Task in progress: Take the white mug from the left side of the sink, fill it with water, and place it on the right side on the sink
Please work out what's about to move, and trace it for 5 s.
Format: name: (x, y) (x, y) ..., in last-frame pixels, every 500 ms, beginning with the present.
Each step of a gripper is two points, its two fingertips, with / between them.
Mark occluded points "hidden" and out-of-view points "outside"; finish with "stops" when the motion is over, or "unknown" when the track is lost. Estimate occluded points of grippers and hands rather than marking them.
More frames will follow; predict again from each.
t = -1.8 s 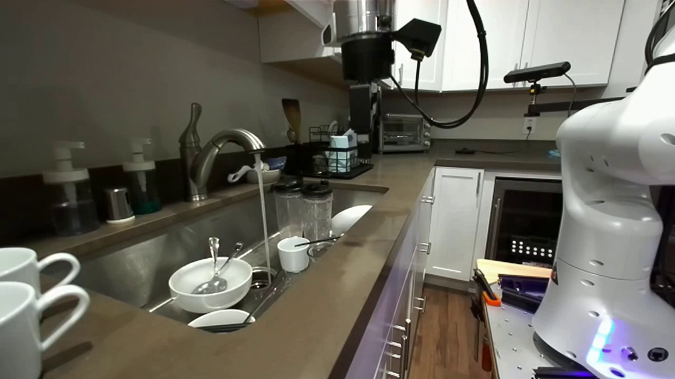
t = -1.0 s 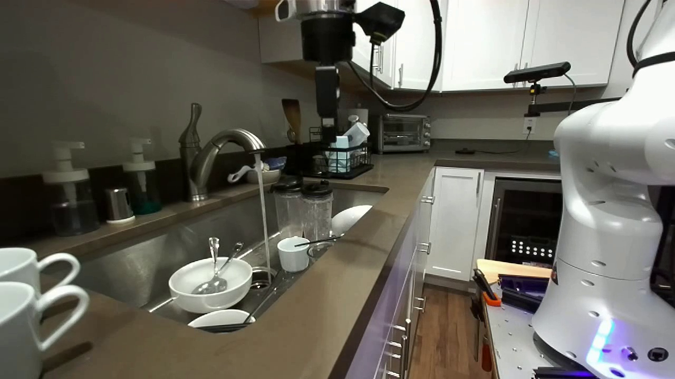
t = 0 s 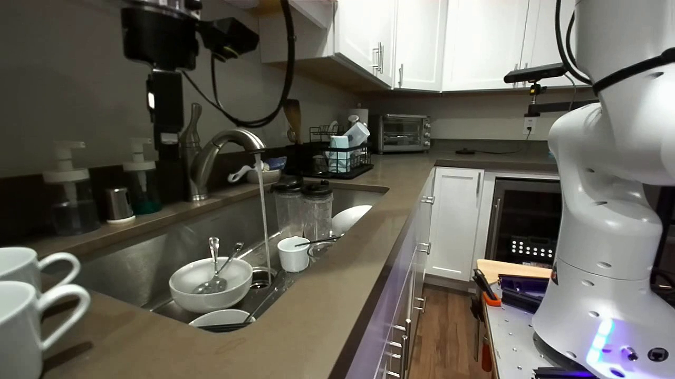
white mug: (17, 278) (17, 278) (17, 278) (17, 278) (17, 278) (17, 278) (18, 278) (28, 275) (29, 260) (30, 245) (46, 226)
gripper: (165, 151)/(169, 163) (99, 201)/(108, 217) (76, 230)/(89, 246) (63, 255)/(79, 272) (57, 276)/(71, 292) (62, 294)/(67, 301) (66, 295)/(69, 299) (94, 280)/(98, 282) (100, 264)/(104, 267) (98, 244)/(102, 246) (116, 221)/(119, 224)

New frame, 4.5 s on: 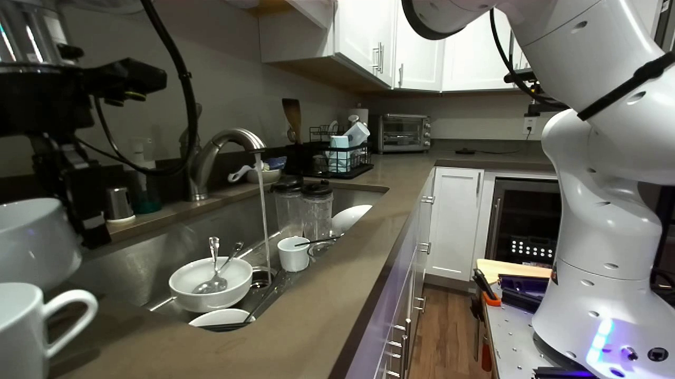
white mug: (31, 244) (48, 226) (90, 223) (135, 219) (191, 207) (228, 198) (245, 192) (245, 196) (239, 203) (233, 210) (255, 205)
gripper: (98, 242)/(102, 245) (118, 220)/(121, 223) (153, 221)/(156, 225) (198, 221)/(200, 225) (244, 212)/(245, 216) (275, 203)/(276, 206) (290, 198)/(289, 201) (292, 205)/(290, 207) (292, 208)/(290, 210) (273, 222)/(269, 225) (289, 210)/(285, 212)

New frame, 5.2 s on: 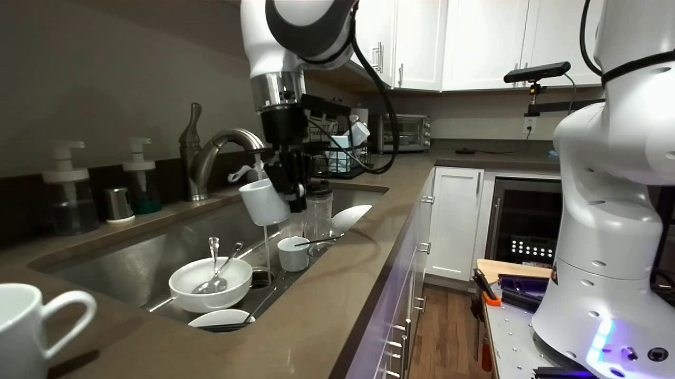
white mug: (267, 201) (274, 196) (282, 191) (285, 187) (278, 186) (278, 187) (278, 188) stops
gripper: (301, 210)/(297, 212) (317, 209)/(313, 211) (320, 202)/(316, 204) (313, 194)/(310, 196) (306, 195)/(302, 197) (309, 200)/(306, 202) (307, 198)/(303, 200) (301, 198)/(297, 200) stops

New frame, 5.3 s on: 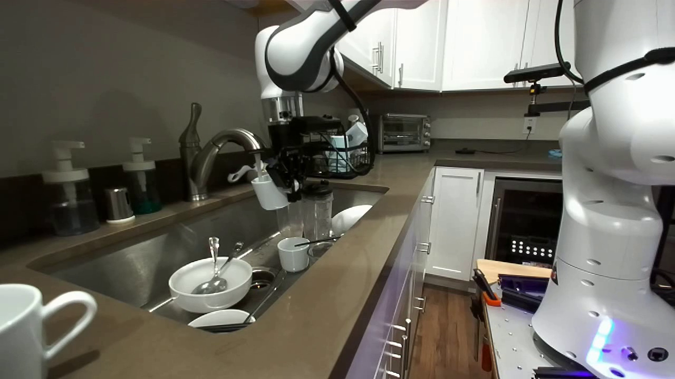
white mug: (273, 191) (273, 191) (274, 193) (275, 196) (291, 209) (313, 218) (326, 205) (334, 190) (342, 181) (352, 175) (361, 170)
gripper: (297, 200)/(293, 202) (297, 200)/(293, 202) (298, 201)/(294, 202) (299, 203)/(295, 205) (314, 220)/(310, 222) (341, 225)/(337, 228) (354, 216)/(350, 218) (356, 200)/(351, 202) (361, 192)/(357, 194) (370, 185)/(366, 186) (378, 180)/(373, 182)

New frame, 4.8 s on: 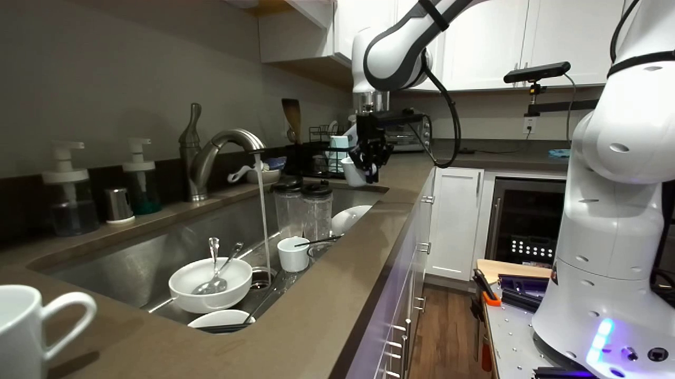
white mug: (358, 172) (367, 168) (376, 164) (380, 162) (386, 161) (392, 161) (392, 159) (393, 160) (398, 164) (398, 165) (392, 164)
gripper: (375, 182)/(370, 183) (383, 179)/(379, 180) (393, 175)/(388, 176) (394, 173)/(390, 173) (397, 175)/(393, 176) (407, 170)/(403, 170) (407, 170)/(403, 170) (407, 170)/(403, 170) (413, 176)/(409, 176) (413, 174)/(409, 174) (407, 171)/(403, 171)

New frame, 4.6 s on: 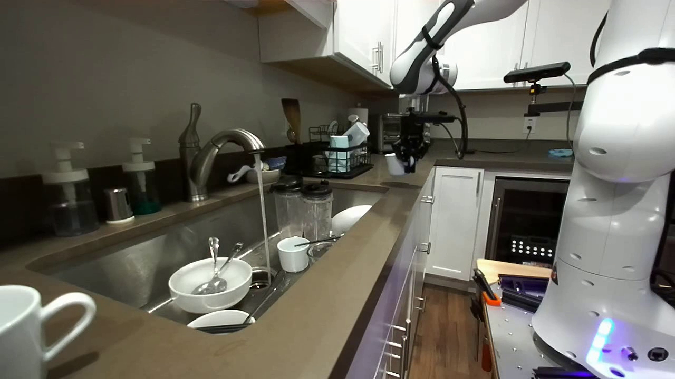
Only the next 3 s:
gripper: (412, 173)/(408, 173) (405, 171)/(402, 172) (397, 177)/(394, 177) (398, 176)/(394, 177) (400, 176)/(396, 177) (401, 176)/(396, 176) (404, 170)/(390, 171)

